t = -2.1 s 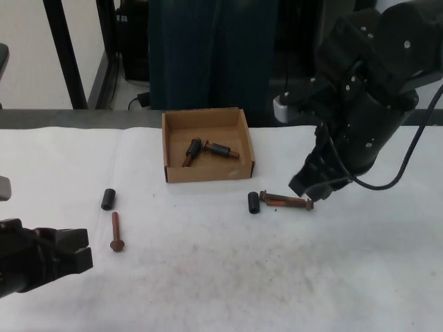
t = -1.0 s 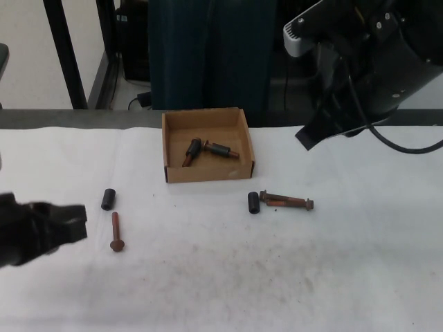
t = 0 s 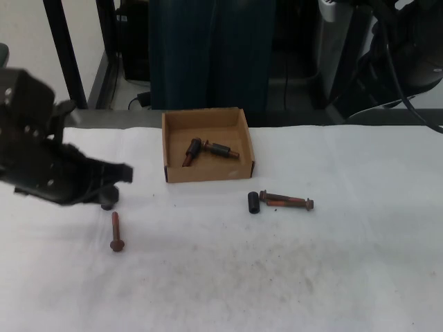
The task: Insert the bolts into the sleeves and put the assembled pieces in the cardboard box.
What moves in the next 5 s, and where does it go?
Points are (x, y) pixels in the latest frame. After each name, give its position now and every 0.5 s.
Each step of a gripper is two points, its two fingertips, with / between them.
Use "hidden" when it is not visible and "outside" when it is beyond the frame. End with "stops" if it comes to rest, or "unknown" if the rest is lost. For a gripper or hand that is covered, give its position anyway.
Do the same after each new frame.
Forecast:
rusty flange bolt: (116, 233) (116, 233) (116, 233) (116, 233) (115, 234) (115, 234) (125, 242) (126, 250) (99, 279) (100, 264) (100, 264)
robot's left gripper: (110, 195)/(120, 194) (127, 210)/(137, 212) (111, 216)/(121, 220) (102, 214)/(124, 223) (98, 221)/(121, 227) (108, 235)/(128, 237) (133, 242)/(139, 243) (127, 231)/(126, 238) (100, 275)/(93, 280) (104, 256)/(84, 269) (102, 148)/(109, 185)
robot's right gripper: (363, 91)/(379, 79) (370, 88)/(386, 76) (394, 82)/(412, 71) (398, 82)/(416, 71) (398, 82)/(416, 71) (394, 86)/(412, 76) stops

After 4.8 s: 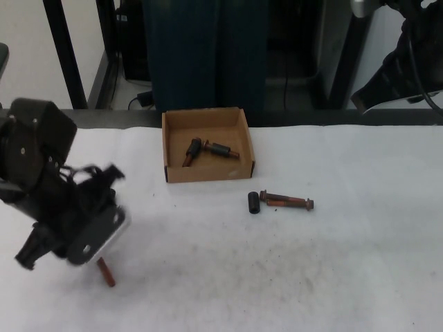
rusty flange bolt: (100, 264) (100, 264) (100, 264) (100, 264) (100, 264) (99, 264) (104, 252) (115, 228) (127, 245) (118, 312) (111, 316)
robot's left gripper: (117, 209)/(93, 240) (69, 179)/(108, 179) (89, 245)/(129, 240) (81, 258)/(122, 252) (89, 264)/(126, 248) (80, 268)/(110, 251) (84, 263)/(100, 253) (103, 196)/(120, 189) (134, 212)/(150, 207) (111, 302)/(127, 305) (110, 302)/(125, 305)
robot's right gripper: (395, 87)/(412, 76) (395, 87)/(412, 76) (394, 87)/(412, 76) (419, 83)/(436, 70) (428, 81)/outside (433, 80)/outside (433, 80)/outside (428, 75)/outside (409, 75)/(424, 58) stops

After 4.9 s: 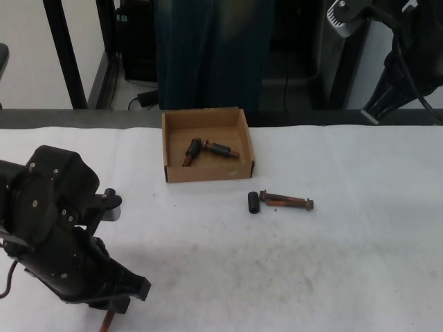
rusty flange bolt: (111, 315) (112, 319) (113, 318) (118, 318) (121, 321) (123, 324) (128, 306) (137, 178) (110, 77) (108, 42) (135, 50)
black sleeve: hidden hidden hidden hidden hidden hidden hidden hidden hidden (289, 137) (275, 149)
robot's left gripper: (110, 302)/(126, 305) (103, 310)/(123, 314) (100, 311)/(123, 316) (116, 306)/(139, 312) (111, 310)/(132, 318) (112, 316)/(128, 322) (130, 308)/(136, 311) (142, 176)/(148, 179) (94, 53)/(101, 54) outside (168, 83)/(174, 88)
robot's right gripper: (409, 74)/(424, 57) (411, 72)/(426, 56) (418, 69)/(434, 52) (419, 69)/(434, 52) (422, 66)/(438, 49) (420, 62)/(436, 45) (407, 58)/(423, 41) (352, 40)/(368, 20) (438, 38)/outside (326, 117)/(347, 108) (229, 207)/(242, 189)

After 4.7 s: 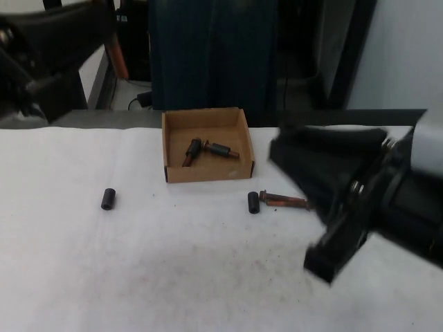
rusty flange bolt: (111, 33) (150, 62) (190, 90) (230, 118) (222, 130) (217, 143) (217, 156) (217, 169) (227, 175) (239, 168) (250, 118)
black sleeve: (289, 137) (266, 157) (242, 178) (219, 199) (221, 192) (222, 188) (220, 188) (219, 188) (227, 182) (238, 165) (249, 116)
robot's left gripper: (111, 39)/(117, 41) (177, 82)/(183, 89) (170, 73)/(176, 78) (218, 111)/(224, 117) (210, 125)/(217, 131) (205, 131)/(211, 138) (205, 139)/(212, 146) (207, 152)/(213, 158) (195, 139)/(226, 170) (129, 69)/(181, 100) (94, 191)/(120, 198)
robot's right gripper: (287, 138)/(305, 126) (218, 211)/(231, 192) (217, 207)/(229, 189) (213, 213)/(225, 195) (216, 199)/(229, 182) (216, 201)/(230, 184) (212, 207)/(224, 189) (211, 200)/(224, 181) (211, 193)/(224, 174) (239, 173)/(255, 158) (243, 97)/(259, 87)

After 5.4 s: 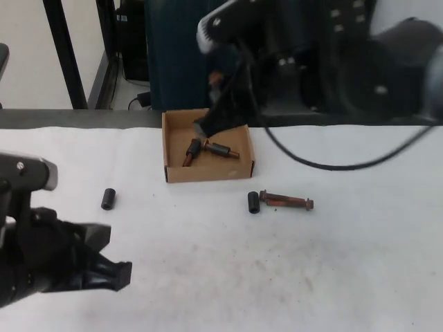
rusty flange bolt: (217, 93) (207, 111) hidden hidden (219, 127) hidden hidden hidden (217, 160) stops
black sleeve: (217, 93) hidden hidden hidden hidden hidden hidden hidden (217, 160) stops
robot's left gripper: (103, 238)/(104, 238) (107, 271)/(108, 272) (108, 272)/(108, 272) (111, 263)/(111, 263) (111, 263)/(111, 263) (111, 263)/(111, 263) (111, 263)/(111, 263) (111, 263)/(111, 263) (111, 263)/(111, 263) (114, 254)/(115, 254) (93, 217)/(93, 217)
robot's right gripper: (219, 93)/(232, 84) (209, 113)/(221, 104) (220, 89)/(232, 82) (208, 89)/(220, 82) (218, 126)/(228, 119) (212, 133)/(223, 128) (215, 148)/(225, 142) (217, 154)/(227, 148) (210, 158)/(230, 147) (203, 106)/(225, 97) (149, 85)/(167, 59)

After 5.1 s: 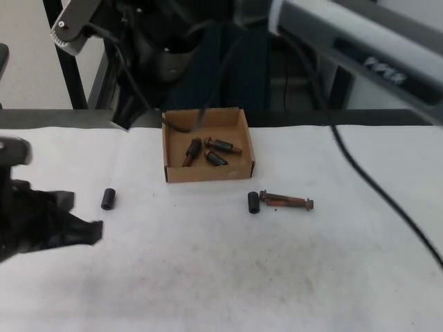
rusty flange bolt: (291, 204) (291, 204) (291, 204) (291, 204) (291, 204) (290, 199) (290, 192) stops
rusty flange bolt: (280, 198) (280, 198) (280, 198) (280, 198) (280, 198) (280, 192) (279, 185) stops
robot's left gripper: (78, 205)/(79, 205) (49, 197)/(49, 197) (69, 218)/(69, 218) (79, 230)/(79, 230) (80, 232)/(80, 232) (80, 232)/(80, 232) (80, 228)/(81, 228) stops
robot's right gripper: (149, 86)/(165, 57) (261, 170)/(272, 135) (295, 243)/(300, 215) (301, 230)/(301, 204) (305, 203)/(305, 192) (297, 212)/(298, 201) (295, 208)/(295, 197) (299, 201)/(299, 201) (281, 167)/(281, 167) (280, 164)/(280, 164) (273, 172)/(275, 159)

